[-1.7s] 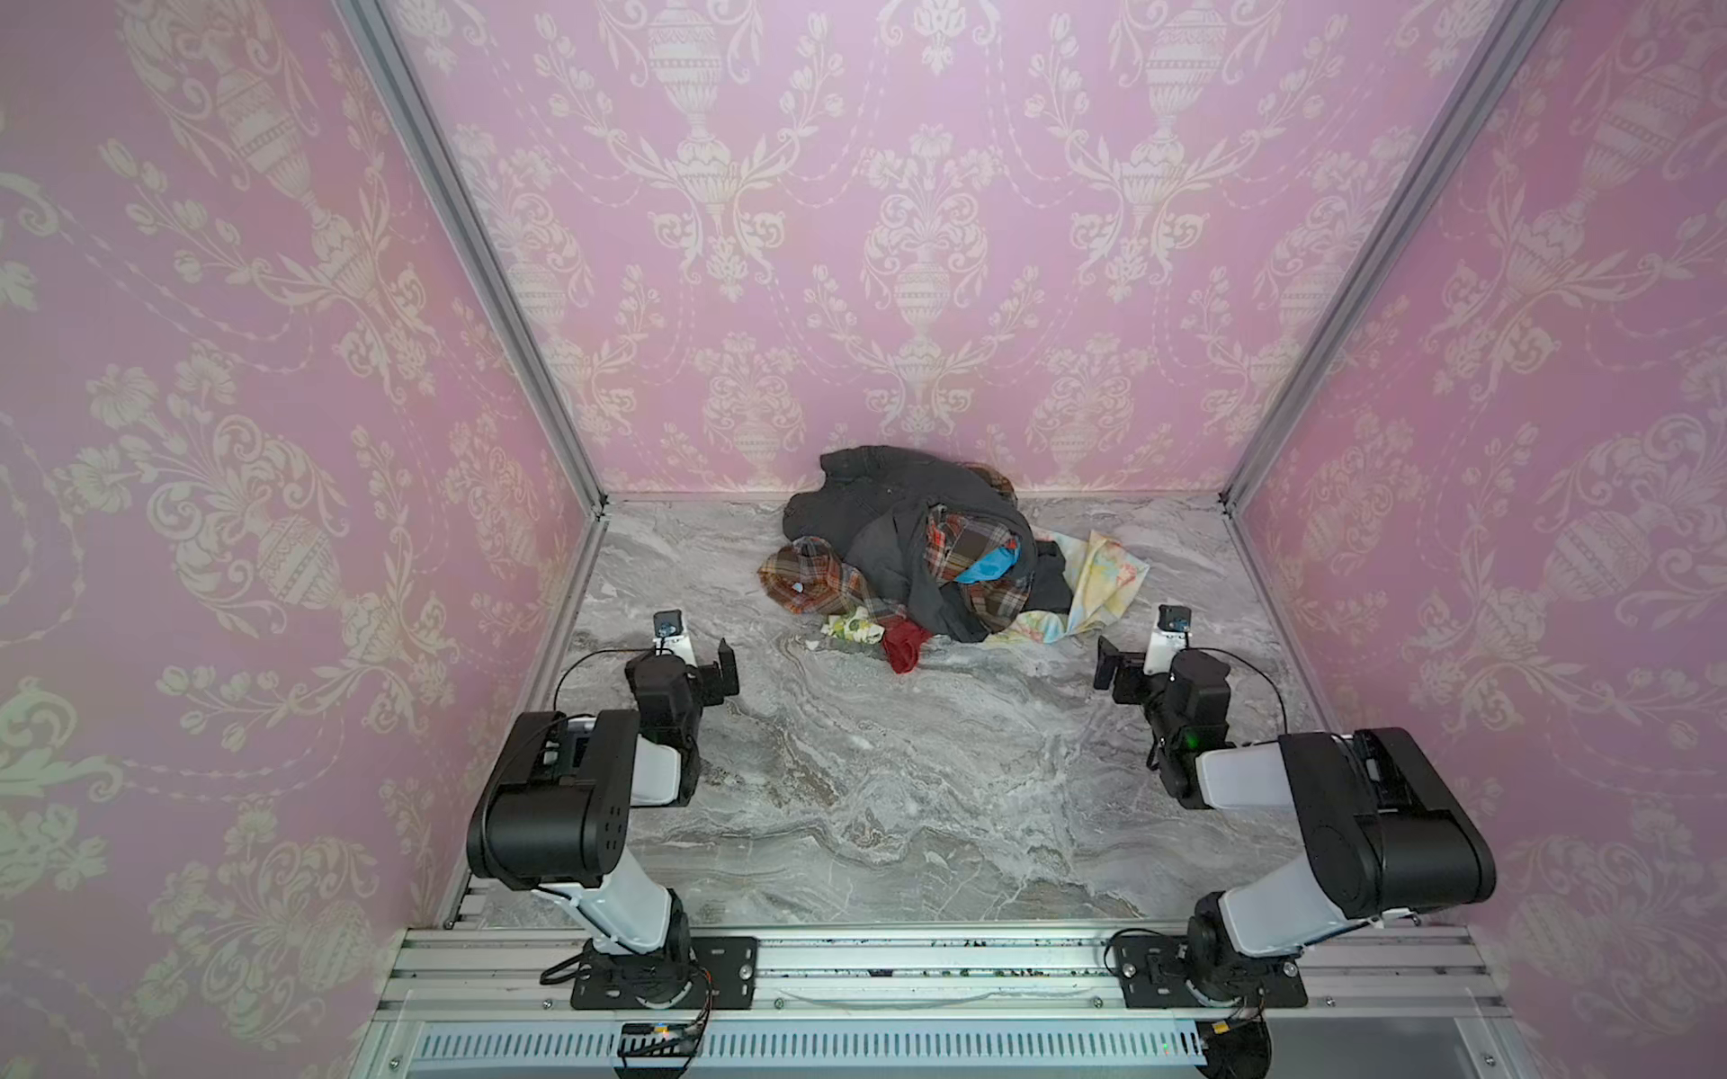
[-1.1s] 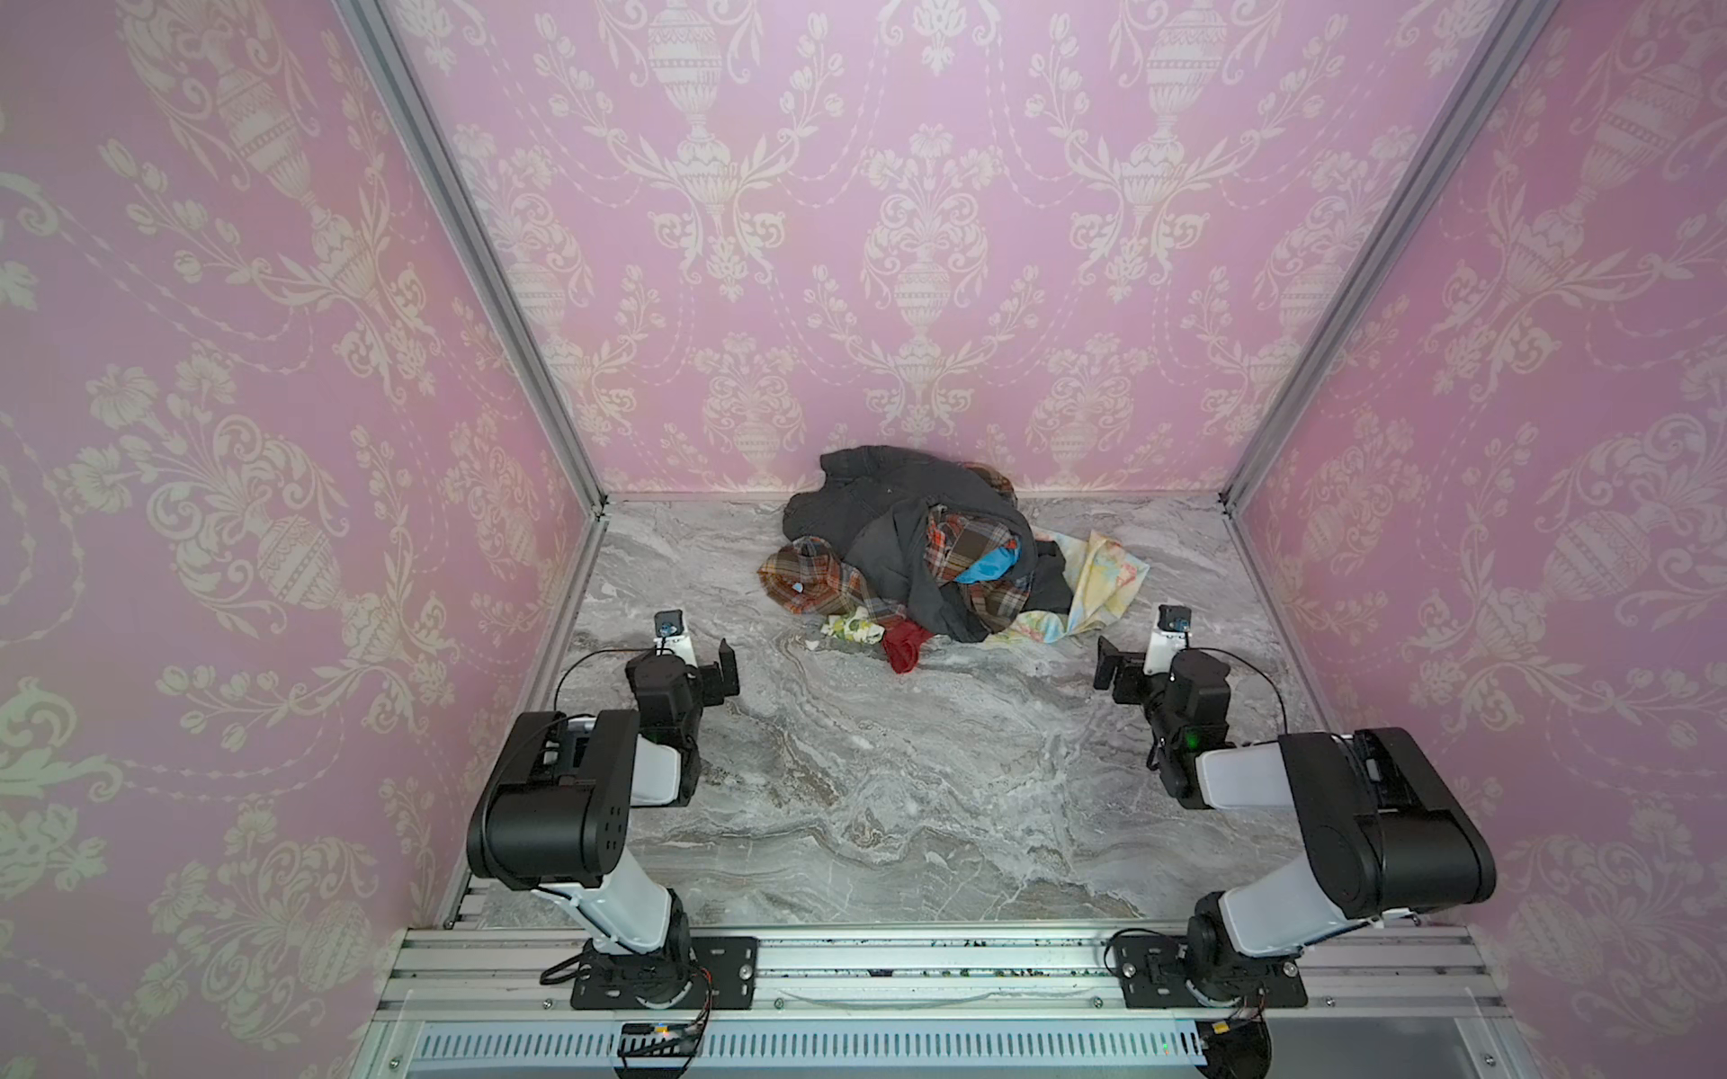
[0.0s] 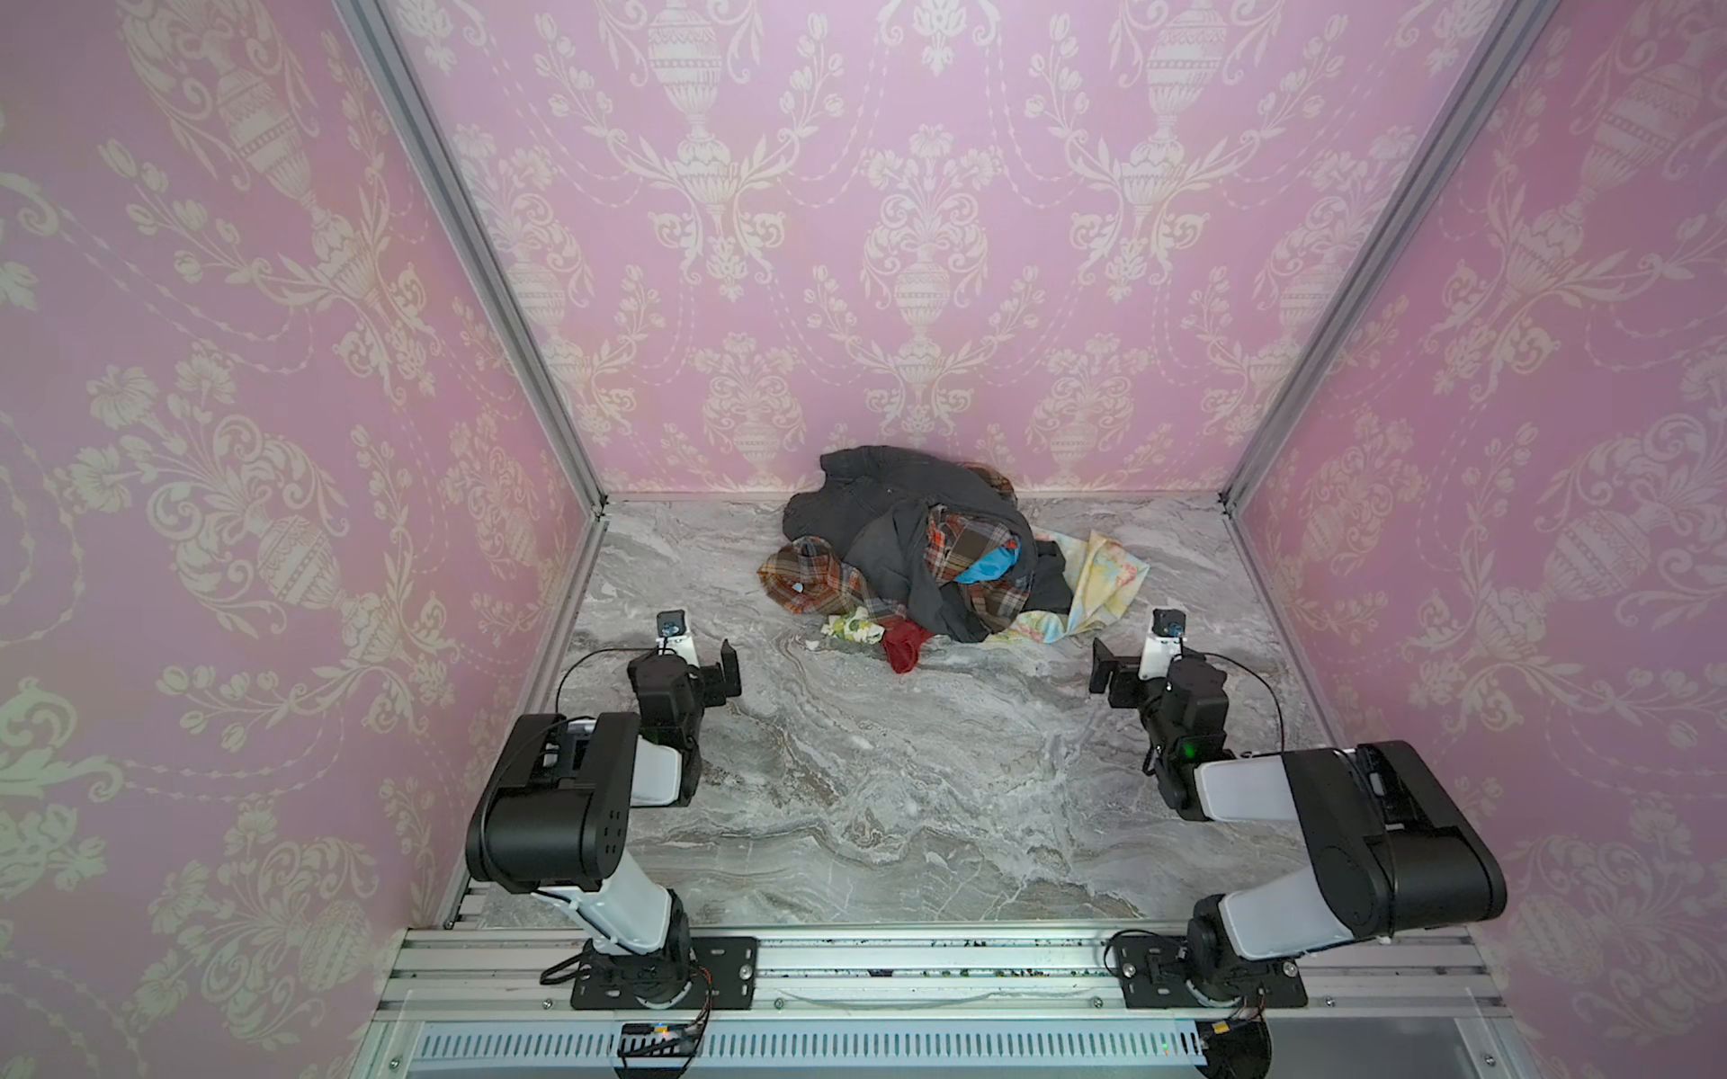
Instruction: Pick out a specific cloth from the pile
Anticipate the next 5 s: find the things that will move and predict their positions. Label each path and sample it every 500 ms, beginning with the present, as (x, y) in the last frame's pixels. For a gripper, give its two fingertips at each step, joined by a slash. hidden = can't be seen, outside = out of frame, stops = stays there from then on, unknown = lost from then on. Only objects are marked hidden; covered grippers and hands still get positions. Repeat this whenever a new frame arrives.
blue cloth: (988, 564) (988, 564) (988, 564) (988, 564) (988, 564) (988, 564) (982, 561) (971, 496) (957, 446) (955, 440) (973, 443)
robot's left gripper: (661, 650)/(726, 644) (669, 603)/(739, 600) (730, 547)/(798, 547) (829, 622)/(889, 639) (850, 640)/(903, 679) (858, 642)/(909, 683) (855, 637)/(907, 679) (839, 624)/(894, 659) (844, 577)/(903, 602) (902, 471)/(962, 492) (961, 429)/(962, 430)
robot's right gripper: (1097, 641)/(1163, 642) (1126, 611)/(1198, 621) (1127, 566)/(1197, 583) (1043, 580)/(1079, 597) (1000, 569)/(1023, 589) (979, 566)/(991, 579) (986, 535)/(987, 536) (987, 420)/(988, 420) (973, 346)/(974, 347) (968, 345)/(969, 346) (984, 372)/(985, 372)

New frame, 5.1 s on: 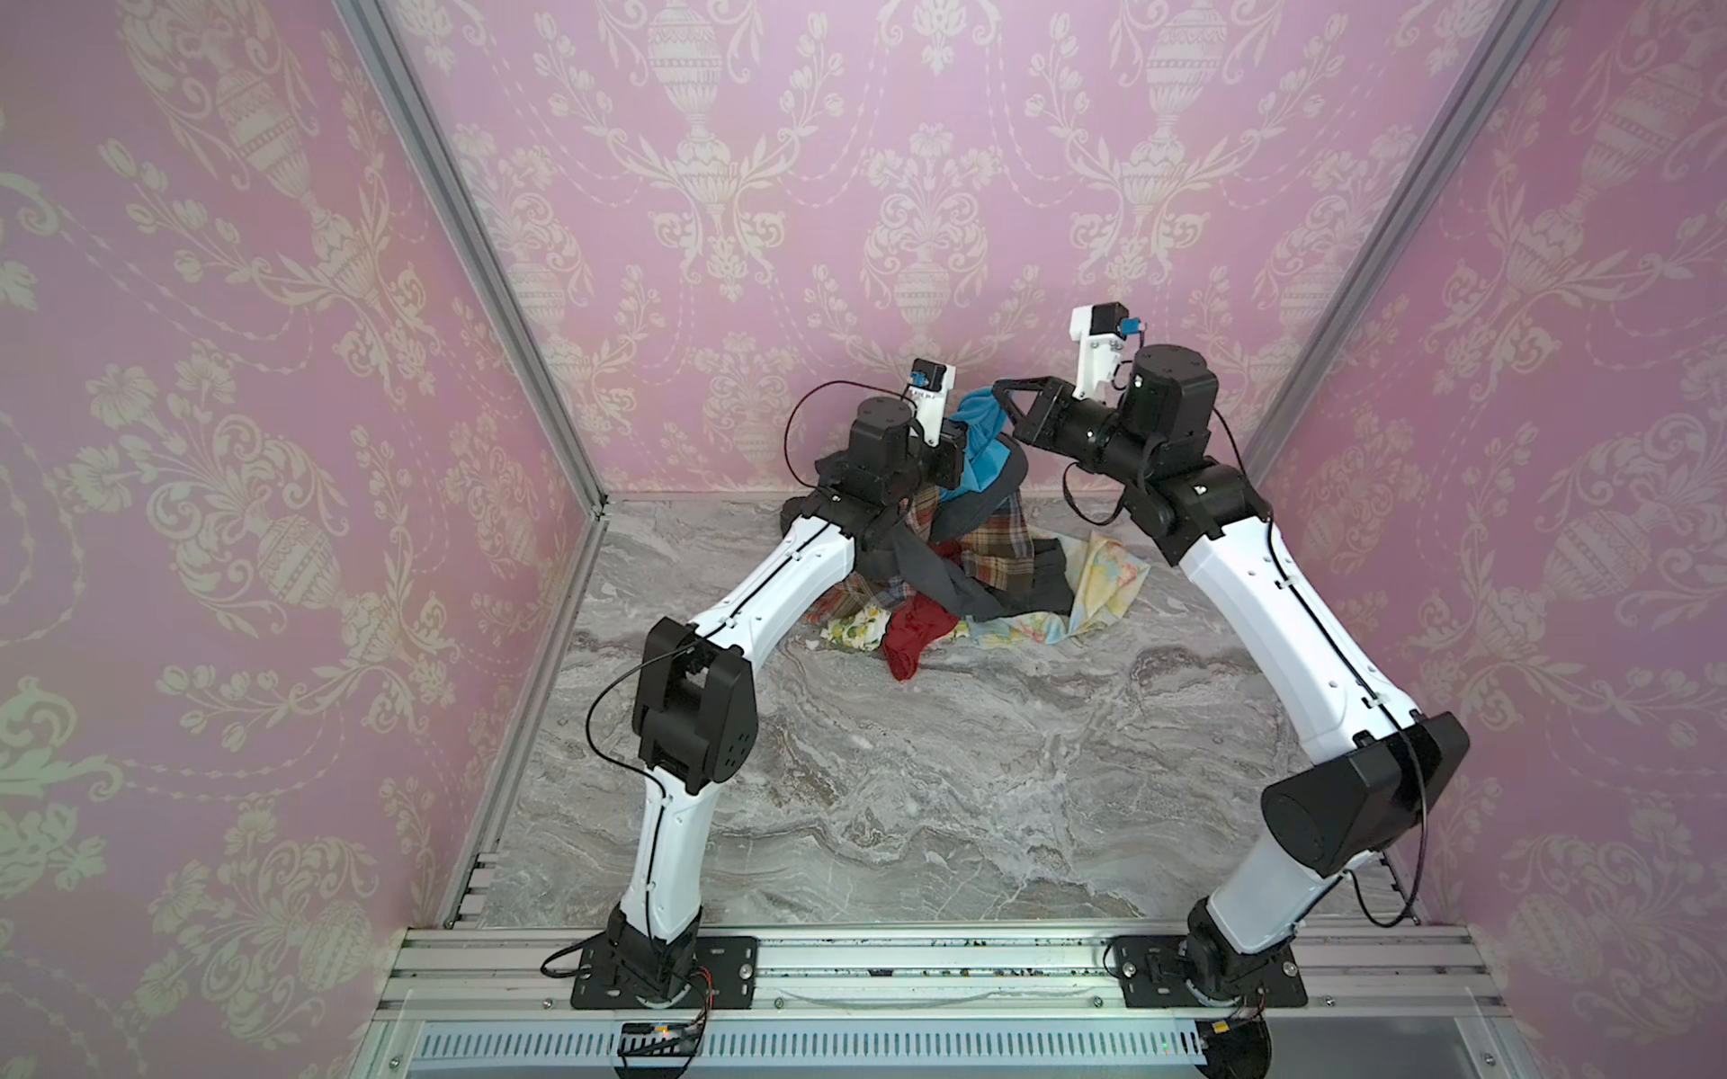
blue cloth: (977, 445) (990, 399) (971, 388) (952, 376) (934, 364) (1005, 508) (1077, 653) (1098, 763) (1087, 798) stops
robot's left gripper: (962, 420)/(964, 421) (970, 349)/(972, 349) (942, 308)/(944, 308) (940, 283)/(942, 284) (869, 303)/(871, 303) (931, 427)/(933, 428) (1032, 610)/(1034, 611) (1050, 712)/(1052, 713) (1042, 730)/(1044, 732) (999, 717)/(1033, 748) (987, 712)/(1022, 747)
robot's right gripper: (998, 386)/(998, 386) (1014, 473)/(1054, 481) (974, 485)/(1026, 465) (931, 426)/(974, 406) (961, 353)/(966, 352) (1014, 382)/(1019, 382) (1100, 604)/(1105, 604) (1133, 728)/(1138, 730) (1121, 752)/(1167, 775) (1108, 710)/(1177, 744) (1127, 727)/(1193, 773)

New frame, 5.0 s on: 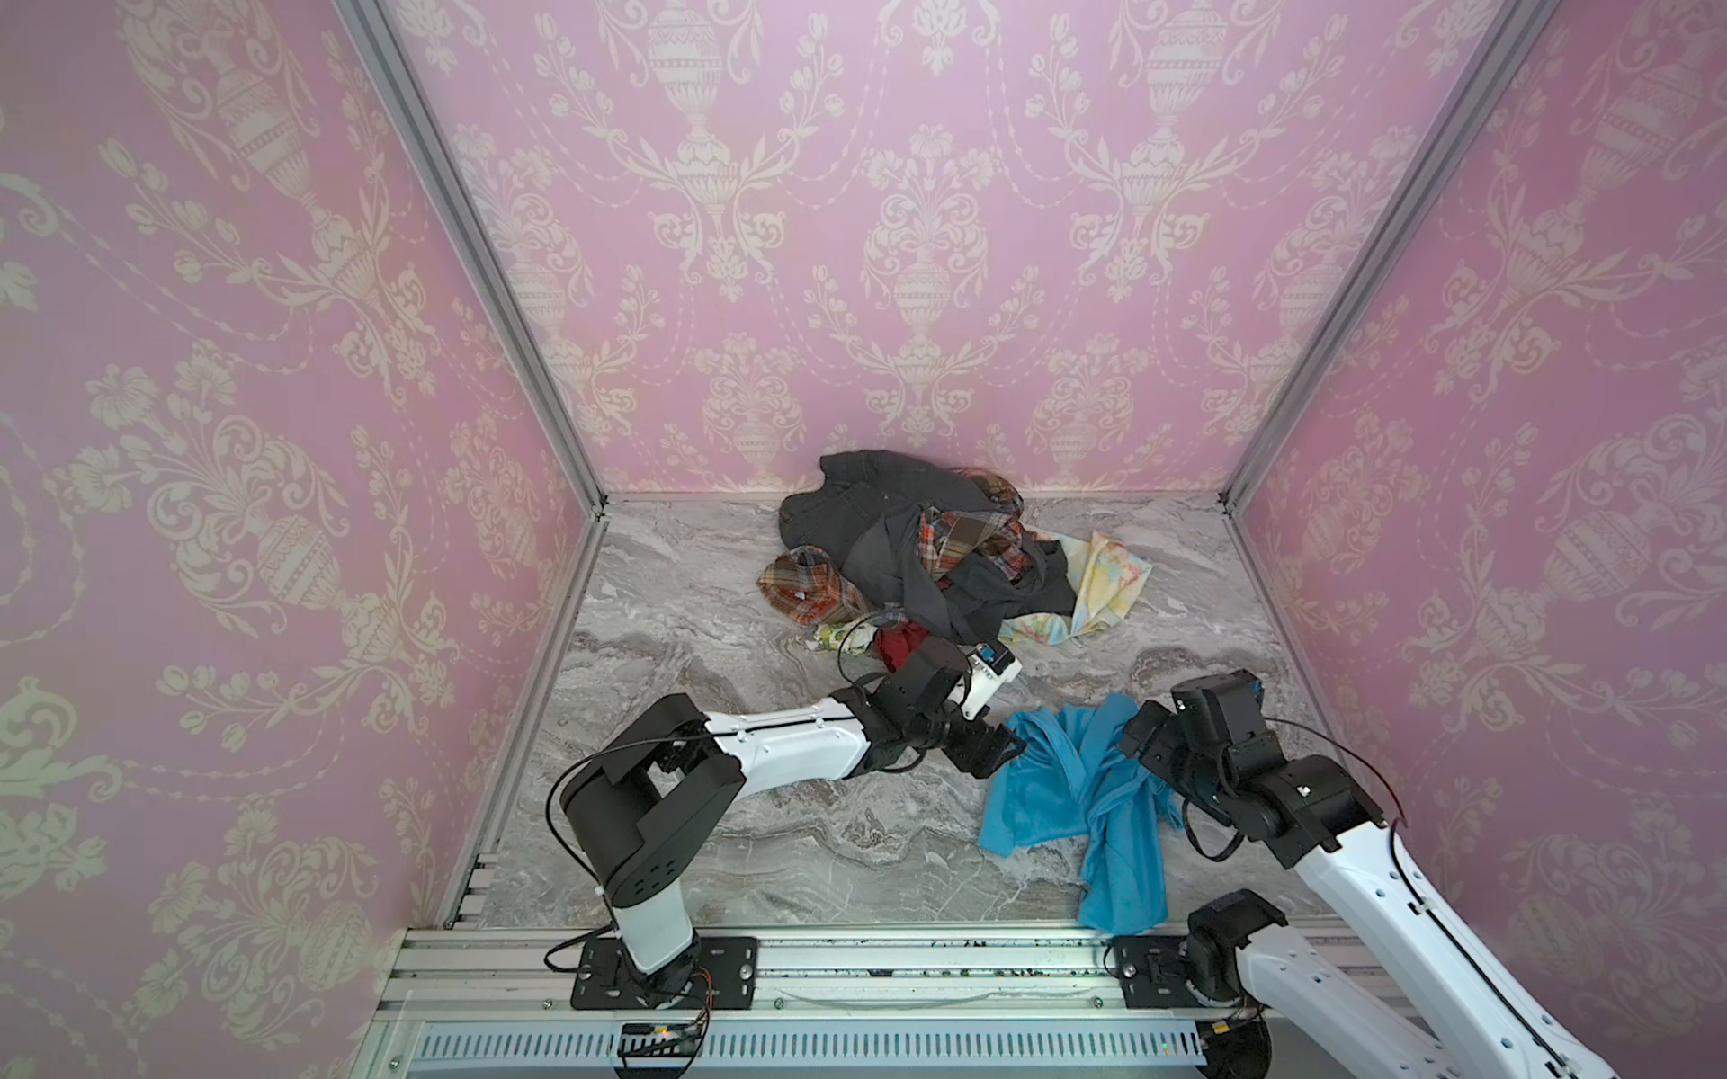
robot's left gripper: (987, 712)/(1022, 747) (1014, 697)/(1041, 714) (1040, 741)/(1047, 746) (1061, 777)/(1068, 784) (1034, 755)/(1063, 784) (1038, 744)/(1067, 779) (986, 764)/(1012, 806) (921, 722)/(957, 756) (848, 658)/(902, 681) (751, 610)/(828, 623) (629, 611)/(703, 591)
robot's right gripper: (1127, 727)/(1193, 773) (1100, 778)/(1146, 834) (1084, 750)/(1111, 807) (1094, 730)/(1123, 788) (1105, 712)/(1149, 768) (1115, 688)/(1174, 735) (1040, 683)/(1089, 700) (1009, 756)/(1043, 760) (1022, 765)/(1063, 771) (1038, 687)/(1109, 684) (1096, 638)/(1172, 637)

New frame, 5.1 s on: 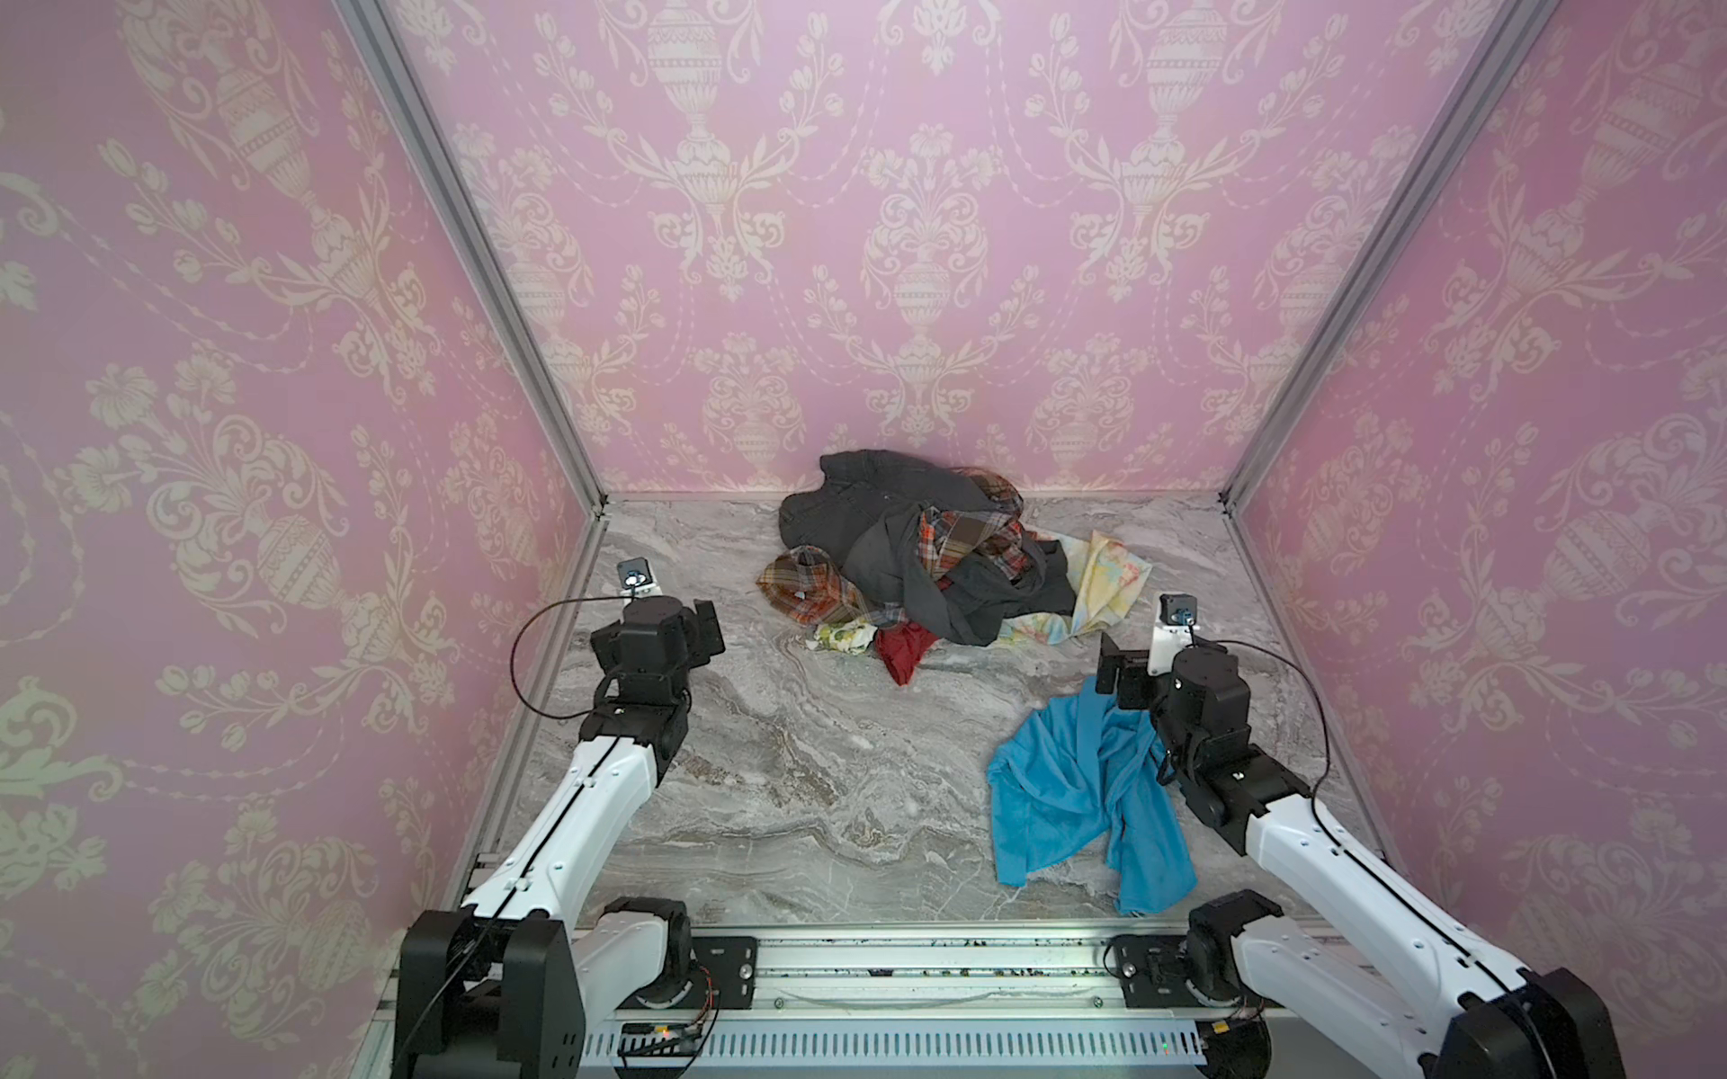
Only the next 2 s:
robot's left gripper: (622, 625)/(695, 606) (638, 665)/(706, 653) (656, 662)/(721, 654) stops

